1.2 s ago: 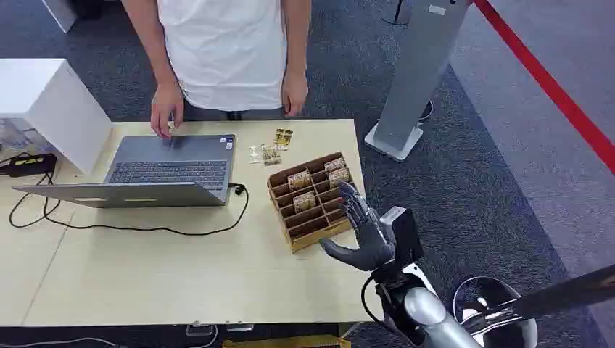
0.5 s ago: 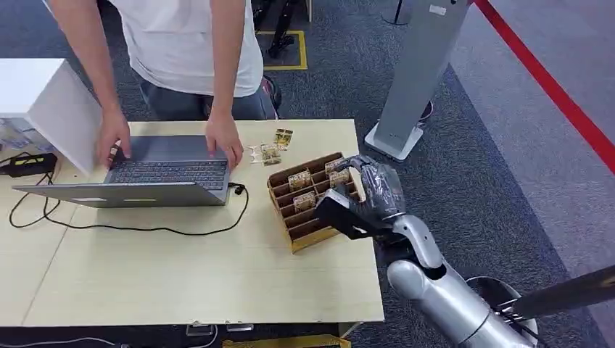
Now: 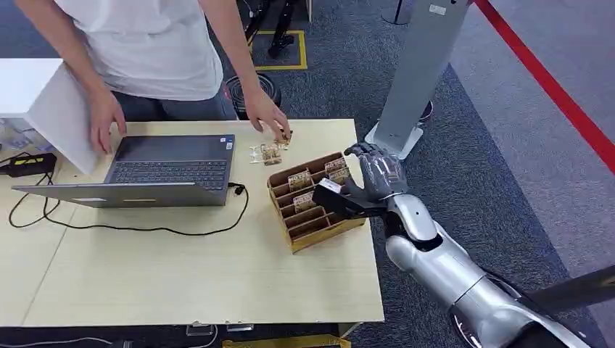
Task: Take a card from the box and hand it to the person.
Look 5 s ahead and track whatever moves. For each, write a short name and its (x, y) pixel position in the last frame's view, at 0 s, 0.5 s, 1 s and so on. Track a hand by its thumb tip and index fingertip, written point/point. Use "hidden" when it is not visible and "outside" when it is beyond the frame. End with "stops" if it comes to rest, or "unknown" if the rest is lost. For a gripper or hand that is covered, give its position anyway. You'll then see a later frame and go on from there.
five-fingered robot hand: (347, 179)/(345, 153) (349, 184)/(347, 164) (345, 189)/(343, 160) (339, 190)/(338, 157) (334, 191)/(332, 158) (336, 193)/(331, 163) (337, 194)/(332, 167) (338, 193)/(334, 170) (338, 192)/(336, 174) stops
human hand on the left: (124, 133)/(109, 151) (101, 93)/(97, 108) (60, 94)/(48, 105) (59, 98)/(55, 107) stops
human hand on the right: (260, 131)/(284, 141) (239, 112)/(258, 122) (228, 108)/(239, 119) (271, 123)/(280, 133) (319, 130)/(324, 138) (340, 149)/(350, 154) (344, 153)/(355, 156) (337, 146)/(345, 149) (330, 140)/(335, 142) (331, 139)/(337, 142) (339, 149)/(351, 152)

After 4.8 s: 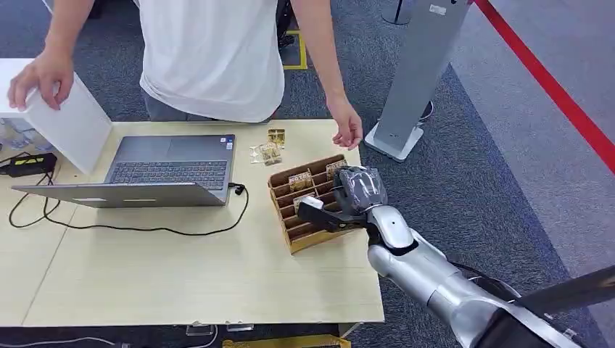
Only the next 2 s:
small patterned card: (342, 181) hidden hidden (329, 151) (321, 151)
five-fingered robot hand: (338, 191)/(337, 176) (335, 187)/(333, 176) (334, 186)/(332, 175) (330, 163)/(329, 153) (327, 161)/(326, 151)
human hand on the right: (335, 141)/(343, 145) (344, 160)/(363, 163) (343, 160)/(362, 164) (329, 148)/(346, 158) (316, 158)/(331, 162)

